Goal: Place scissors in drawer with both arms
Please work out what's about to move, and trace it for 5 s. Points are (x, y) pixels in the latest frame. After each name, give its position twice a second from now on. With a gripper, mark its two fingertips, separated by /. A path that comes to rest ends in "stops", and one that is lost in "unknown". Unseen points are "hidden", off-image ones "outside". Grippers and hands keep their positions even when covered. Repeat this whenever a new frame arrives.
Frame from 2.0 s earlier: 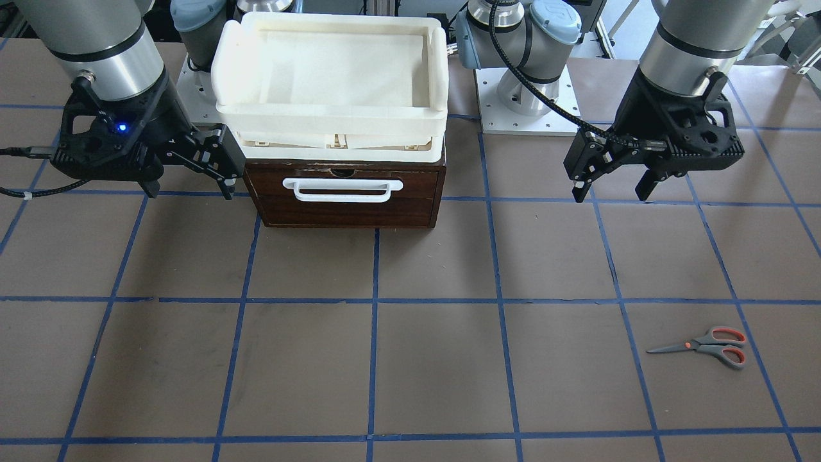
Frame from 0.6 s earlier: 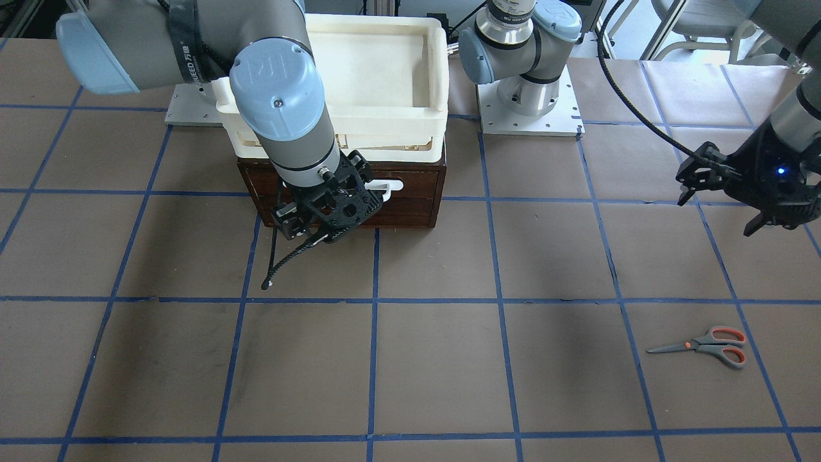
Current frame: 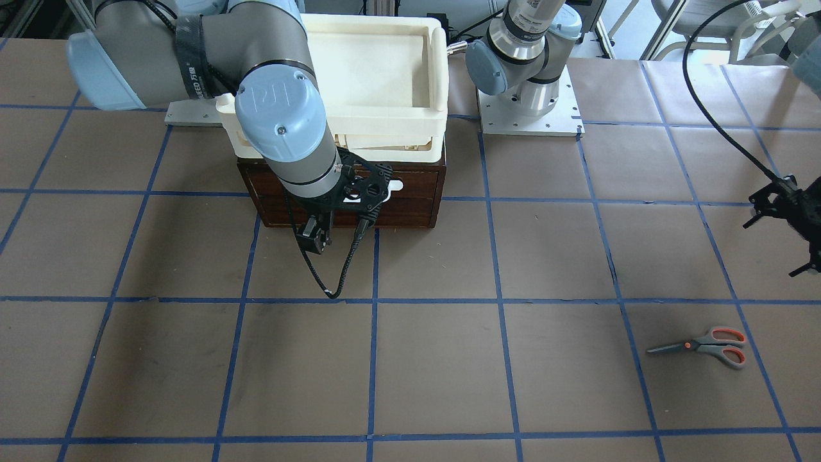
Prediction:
grey and orange scissors: (708, 346) (708, 346) (708, 346) (708, 346) (708, 346) (708, 346) (708, 346) (710, 346) (722, 344) (720, 325) (711, 297)
wooden drawer with white handle: (344, 154) (344, 154) (344, 154) (344, 154) (343, 160) (343, 166) (342, 175) (341, 192) (340, 206) (340, 215) (339, 219)
robot's left gripper: (788, 272)/(746, 229) (770, 309)/(747, 263) (732, 335)/(710, 291) (733, 351)/(709, 307) (725, 361)/(704, 316) (718, 367)/(699, 325) (711, 366)/(695, 331) (703, 357)/(696, 340) (712, 355)/(705, 339) (716, 343)/(708, 326) (717, 310)/(709, 292)
robot's right gripper: (343, 187)/(326, 236) (332, 189)/(329, 238) (325, 191)/(325, 240) (331, 186)/(332, 234) (334, 188)/(335, 235) (336, 203)/(340, 251) (338, 221)/(342, 269) (336, 244)/(341, 291) (335, 262)/(341, 309) (331, 275)/(337, 322) (333, 288)/(338, 337)

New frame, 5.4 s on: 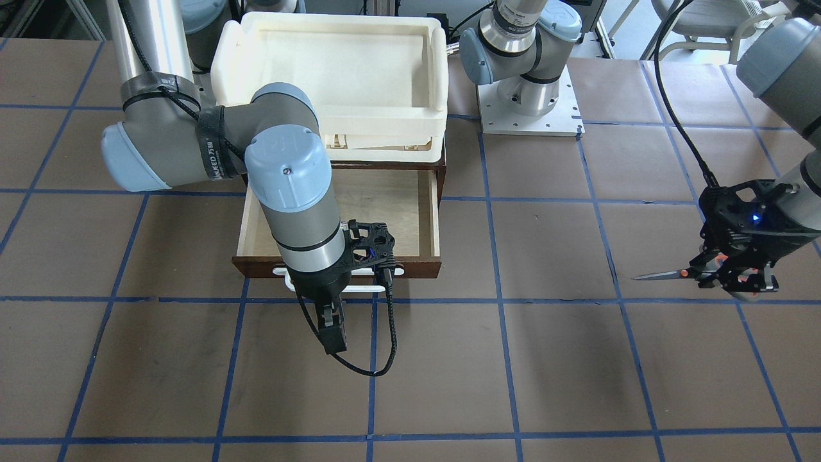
grey and orange scissors: (703, 273) (700, 267) (697, 264) (694, 263) (645, 258) (572, 249) (498, 241) (447, 230) (399, 218) (375, 215) (365, 216)
robot's left gripper: (701, 285)/(693, 267) (696, 275)/(688, 256) (691, 275)/(684, 256) (687, 274)/(679, 255) (675, 276)/(667, 258) (598, 273)/(589, 254) (494, 251)/(486, 233) (425, 229)/(420, 211) (386, 221)/(382, 204) (364, 220)/(361, 204) (359, 221)/(356, 205)
robot's right gripper: (333, 292)/(338, 342) (326, 271)/(332, 321) (326, 272)/(334, 322) (313, 278)/(317, 332) (242, 215)/(219, 271) (201, 155)/(146, 202) (190, 127)/(117, 147) (184, 127)/(109, 132) stops

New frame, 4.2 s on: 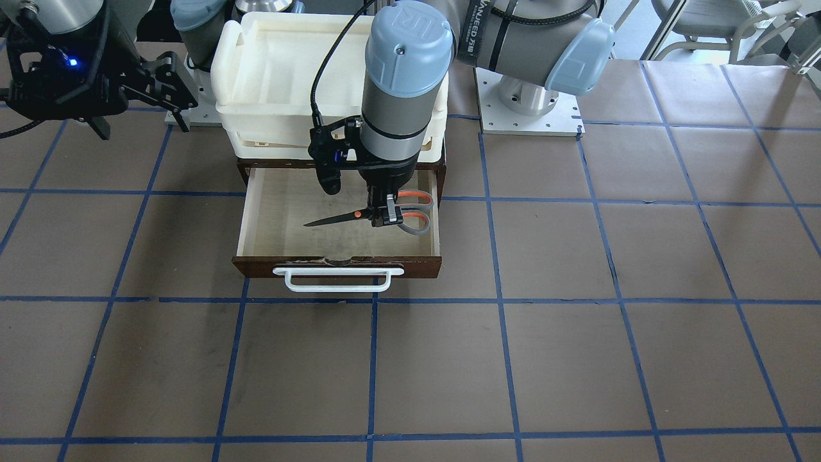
grey and orange scissors: (381, 214) (371, 215) (361, 217) (359, 221) (359, 227) stops
robot's left gripper: (377, 222)/(373, 205) (362, 219)/(359, 203) (357, 222)/(354, 206) (354, 227)/(351, 211) (363, 230)/(356, 186) (433, 225)/(415, 180) (567, 236)/(518, 194) (600, 221)/(538, 190) (641, 203)/(575, 185) (640, 180)/(578, 174) (634, 179)/(574, 180)
robot's right gripper: (185, 127)/(111, 132) (186, 126)/(111, 132) (184, 126)/(109, 132) (184, 126)/(110, 131) (185, 126)/(111, 132) (187, 125)/(112, 131) (185, 130)/(109, 135) (194, 141)/(121, 143) (195, 144)/(122, 145) stops

